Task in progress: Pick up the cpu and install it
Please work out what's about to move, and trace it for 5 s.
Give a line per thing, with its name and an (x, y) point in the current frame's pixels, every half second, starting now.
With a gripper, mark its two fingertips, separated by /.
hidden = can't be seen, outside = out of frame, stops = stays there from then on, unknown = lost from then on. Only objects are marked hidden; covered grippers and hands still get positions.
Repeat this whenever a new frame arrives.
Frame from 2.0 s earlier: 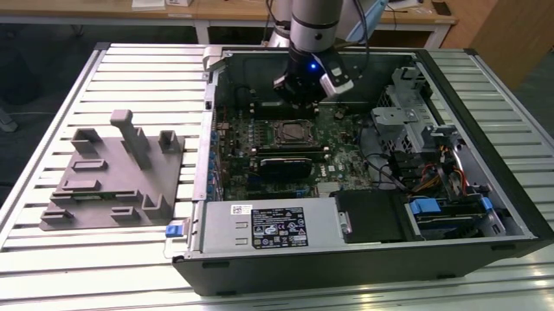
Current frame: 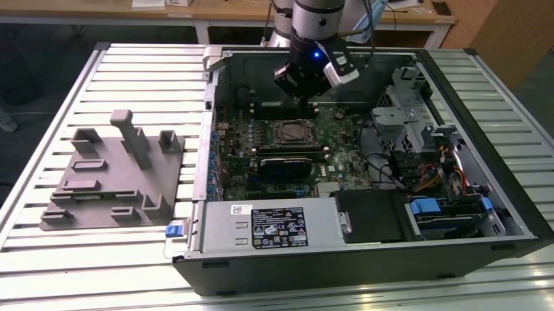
gripper: (301, 113)/(300, 113) (301, 114)/(300, 114) (301, 114)/(301, 114) (301, 113)/(301, 113) (302, 116)/(302, 116) (302, 119)/(302, 119) (301, 120)/(301, 120) (299, 121)/(299, 121) stops

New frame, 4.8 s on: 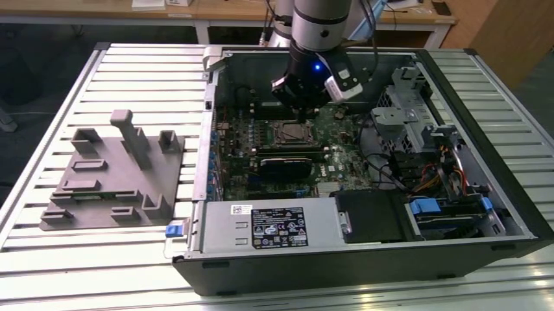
gripper: (299, 125)/(299, 125) (297, 125)/(297, 125) (297, 126)/(297, 126) (298, 126)/(297, 126) (298, 127)/(297, 127) (297, 128)/(297, 128) (295, 130)/(295, 130) (295, 132)/(295, 132) (294, 134)/(294, 134) stops

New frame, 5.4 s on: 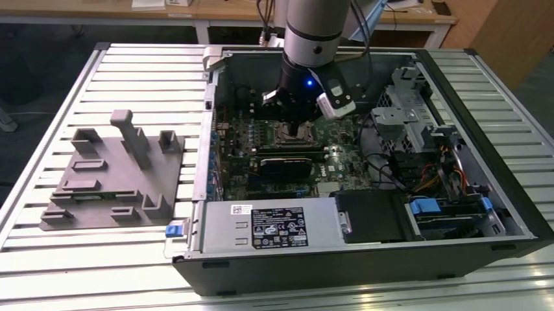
gripper: (291, 137)/(290, 137) (286, 138)/(286, 138) (285, 141)/(285, 141) (284, 145)/(284, 145) (284, 147)/(284, 147) (283, 147)/(283, 147) (281, 148)/(280, 148) (279, 149)/(279, 149) stops

